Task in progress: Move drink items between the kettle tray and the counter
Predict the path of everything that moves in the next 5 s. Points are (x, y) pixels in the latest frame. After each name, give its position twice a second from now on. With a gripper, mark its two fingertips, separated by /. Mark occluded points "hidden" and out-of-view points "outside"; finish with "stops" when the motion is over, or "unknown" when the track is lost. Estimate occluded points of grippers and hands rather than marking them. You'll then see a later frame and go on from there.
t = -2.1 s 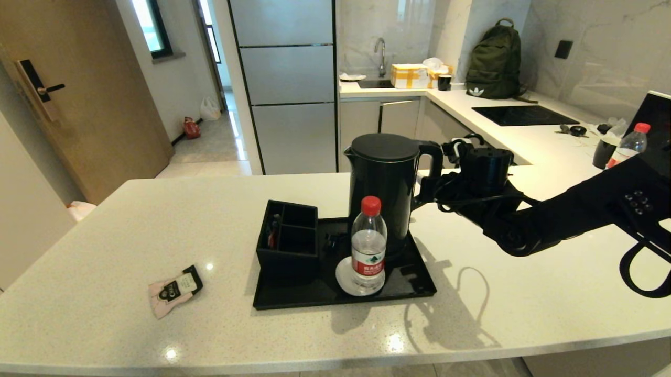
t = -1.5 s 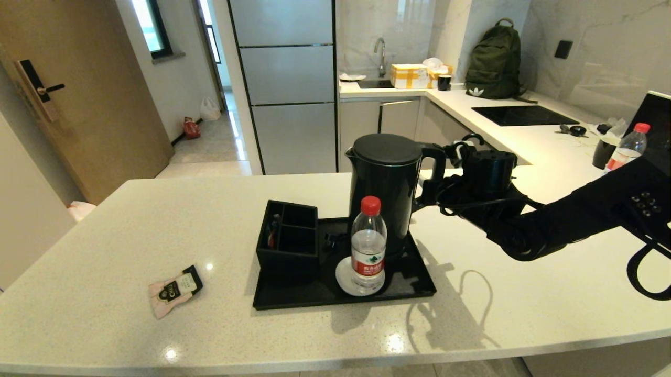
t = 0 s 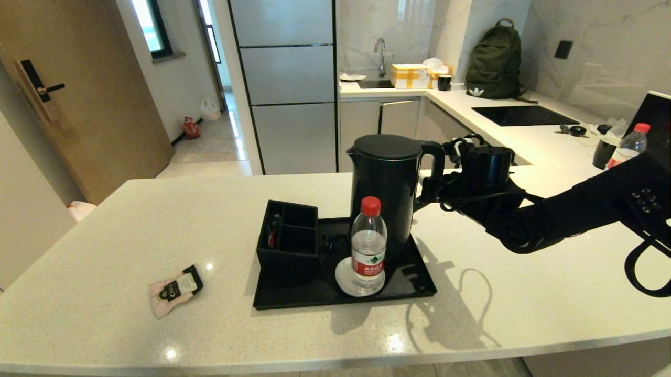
robot's right gripper: (420, 179)/(428, 179) (421, 180)/(429, 179) (424, 176)/(432, 175) (421, 178)/(429, 177) (415, 183)/(423, 182) (413, 184)/(422, 184) (410, 188)/(437, 186) (417, 191)/(452, 189) (423, 180)/(462, 179) (467, 163)/(495, 164) (583, 150)/(585, 151)

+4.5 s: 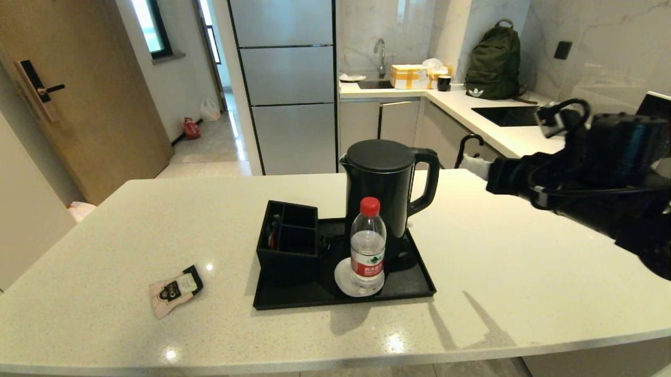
robot's left gripper: outside outside outside outside outside outside outside outside (100, 290)/(103, 290) (177, 273)/(185, 272) (166, 286)/(202, 279)
robot's right gripper: (460, 165)/(490, 166) (572, 153)/(574, 153) outside outside outside outside stops

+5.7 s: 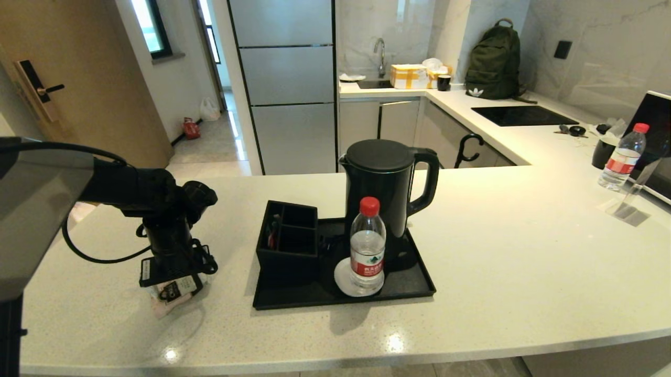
pink and black tea packet: (175, 291) (175, 291) (173, 292) (174, 292) (174, 292) (171, 290) (176, 291) (204, 262) (237, 229) (259, 228) (280, 226)
robot's left gripper: (154, 295)/(205, 282) (151, 301)/(202, 289) (163, 304)/(195, 297) (172, 307)/(197, 301) (173, 309)/(198, 303) (187, 299)/(189, 299) (193, 292)/(195, 291) (220, 253)/(222, 252) (224, 211)/(226, 210) (233, 187)/(235, 186) (268, 195)/(270, 194)

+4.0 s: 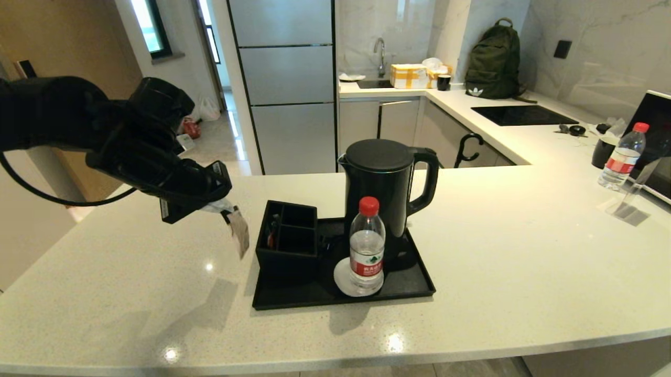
pink and black tea packet: (237, 229) (259, 228) (280, 226) (296, 227) (298, 232) (299, 235) (297, 236) stops
robot's left gripper: (224, 211)/(226, 210) (233, 187)/(235, 186) (268, 195)/(270, 194) (288, 207)/(289, 207) (291, 212)/(293, 211) (288, 213)/(290, 213) (276, 215)/(278, 214) (271, 216)/(272, 216) (267, 203)/(269, 202) (246, 189)/(248, 189) (85, 168)/(88, 167)

